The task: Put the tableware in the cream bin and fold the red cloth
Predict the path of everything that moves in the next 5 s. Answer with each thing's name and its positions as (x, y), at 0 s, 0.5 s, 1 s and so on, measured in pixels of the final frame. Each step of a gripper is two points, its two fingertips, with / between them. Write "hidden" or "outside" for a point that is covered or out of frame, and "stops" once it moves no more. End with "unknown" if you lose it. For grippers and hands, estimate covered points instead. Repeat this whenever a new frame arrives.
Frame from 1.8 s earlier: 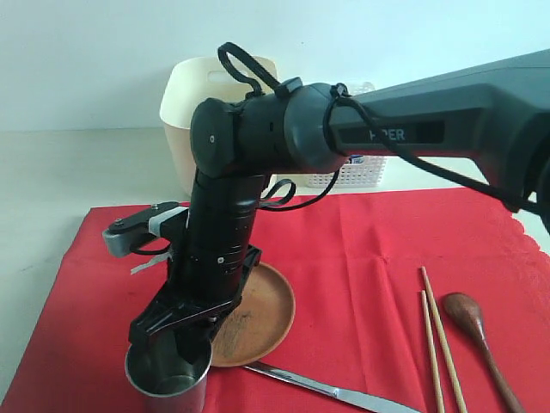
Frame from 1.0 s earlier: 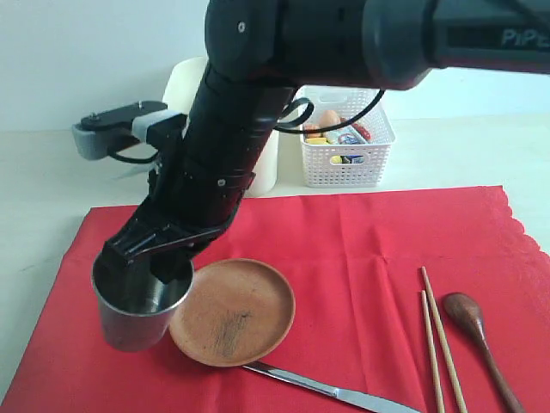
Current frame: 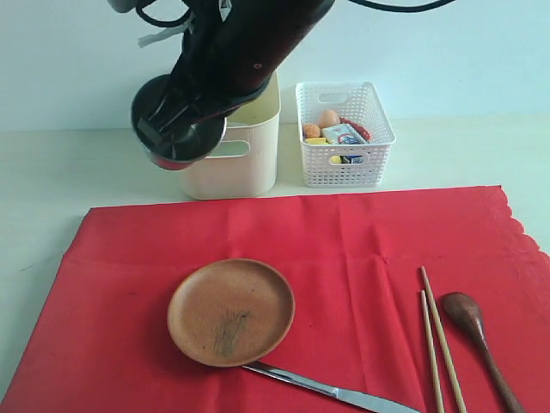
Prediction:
steel cup: (177, 123) (218, 105) (247, 56) (245, 115) (231, 133) stops
robot's right gripper: (198, 111)/(200, 109) (238, 98)/(240, 97) (265, 60)/(267, 59) (257, 104)/(265, 102) (243, 91)/(281, 83) (261, 91)/(302, 80) (282, 117)/(325, 103) (283, 166)/(326, 154) (270, 257)/(306, 238) (276, 292)/(312, 276) (252, 307)/(287, 295)

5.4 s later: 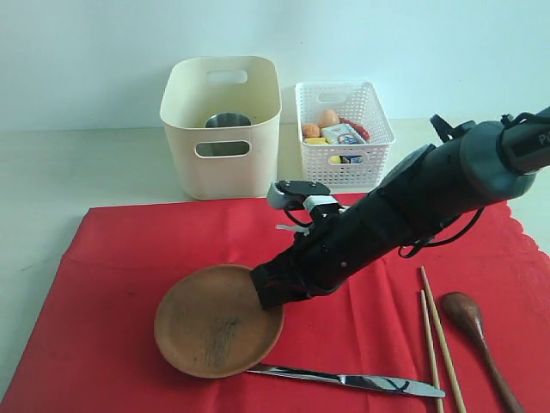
brown wooden plate: (219, 321) (197, 283) (178, 237) (182, 163) (211, 64) (213, 38) (229, 54) (235, 84) (226, 104) (224, 122) (223, 126)
steel table knife: (346, 380) (344, 367) (343, 359) stops
robot's right gripper: (264, 303)/(277, 300) (243, 242)/(249, 241) (219, 201)/(225, 201) (220, 120)/(227, 120) (255, 30)/(262, 31) (254, 3)/(261, 4) (267, 32)/(273, 32) (270, 64)/(276, 64) (256, 61)/(287, 66) (250, 30)/(289, 33) (264, 47)/(304, 49)

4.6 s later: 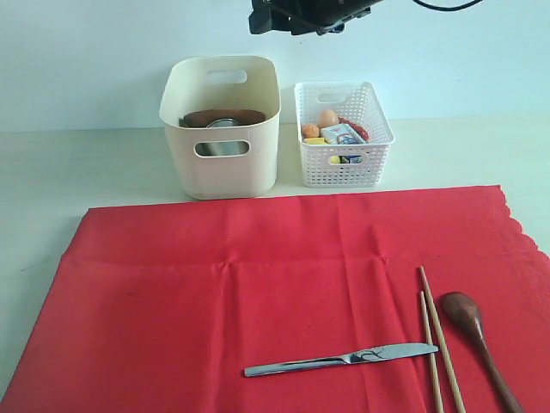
robot's right gripper: (252, 29)/(292, 31) (269, 51)/(309, 53) (337, 101)/(383, 95) (341, 133)/(387, 127) (349, 170)/(385, 148) (386, 305)/(385, 259) (393, 333)/(388, 288) (361, 372)/(353, 325) (352, 374)/(346, 327) (349, 388)/(344, 337) (342, 368)/(341, 341)

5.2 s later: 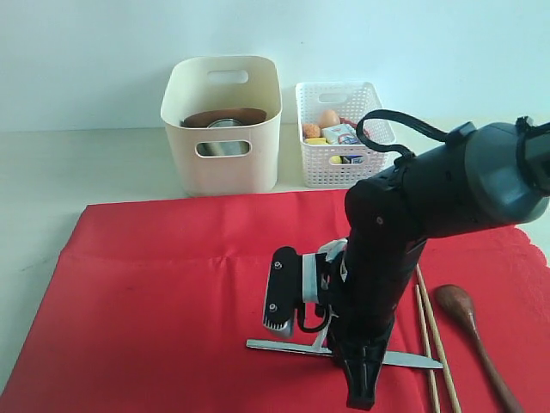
steel table knife: (345, 354) (359, 337) (365, 330) (365, 330) (365, 330) (369, 312) (375, 287) (345, 197) (319, 100) (297, 58) (280, 58)
robot's right gripper: (346, 366)/(346, 353) (340, 297)/(340, 295) (341, 308)/(344, 294) (362, 330)/(370, 295) (347, 349)/(356, 317) (357, 331)/(360, 322) (355, 290)/(358, 281) (314, 212)/(319, 203) (305, 81)/(314, 77) (284, 34)/(291, 32) outside

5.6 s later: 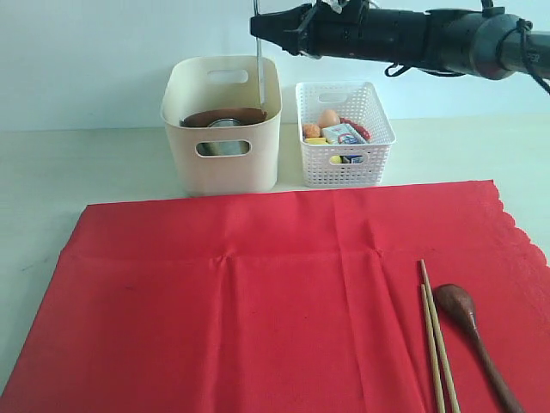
steel table knife: (260, 57) (260, 94) (261, 112) (264, 119) (266, 125) stops
wooden chopstick: (439, 338) (439, 338) (439, 338) (439, 338) (439, 338) (439, 338) (439, 338) (439, 338) (439, 338) (421, 288) (348, 176)
wooden chopstick: (434, 360) (434, 360) (434, 360) (434, 360) (434, 360) (434, 360) (434, 360) (434, 360) (434, 360) (418, 341) (410, 334)
robot's right gripper: (252, 31)/(256, 29) (250, 89)/(264, 83) (278, 53)/(301, 50) (365, 71)/(397, 66) (403, 170)/(438, 165) (451, 295)/(490, 288) (426, 322)/(464, 310) (423, 355)/(464, 346) (415, 354)/(450, 348) (424, 333)/(437, 330) (328, 120)/(333, 119)

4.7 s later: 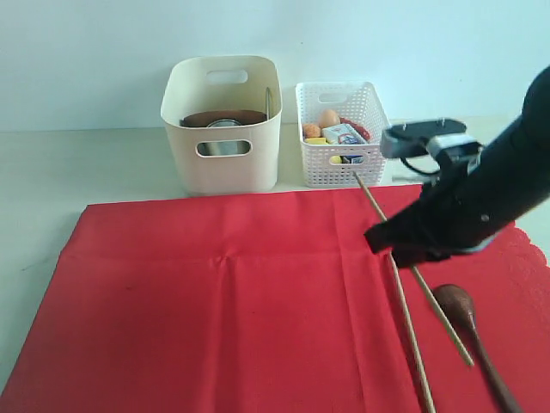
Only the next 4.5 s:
wooden chopstick: (413, 268) (304, 115) (247, 53) (247, 75) (261, 111) (264, 119) stops
robot's right gripper: (397, 259)/(403, 257) (265, 46)/(270, 45) (233, 26)/(237, 25) (231, 64)/(247, 55) (251, 48)/(278, 36) (327, 83)/(363, 75) (362, 172)/(400, 164) (378, 264)/(415, 257) (391, 316)/(426, 310) (405, 317)/(410, 316)

